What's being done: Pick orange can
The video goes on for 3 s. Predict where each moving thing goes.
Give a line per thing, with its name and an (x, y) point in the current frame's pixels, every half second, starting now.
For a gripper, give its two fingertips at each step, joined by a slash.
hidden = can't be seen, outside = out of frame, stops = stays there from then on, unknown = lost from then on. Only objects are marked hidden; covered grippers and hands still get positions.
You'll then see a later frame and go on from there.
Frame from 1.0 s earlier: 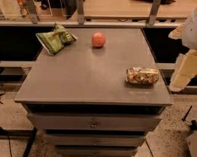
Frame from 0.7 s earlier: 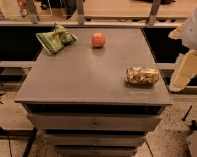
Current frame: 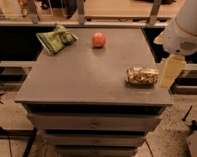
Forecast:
gripper with yellow fingers: (161, 90)/(155, 42) (155, 91)/(148, 47) (148, 93)/(142, 52) (143, 93)/(138, 57) (138, 94)/(135, 63) (134, 90)/(133, 72) (133, 90)/(132, 72)

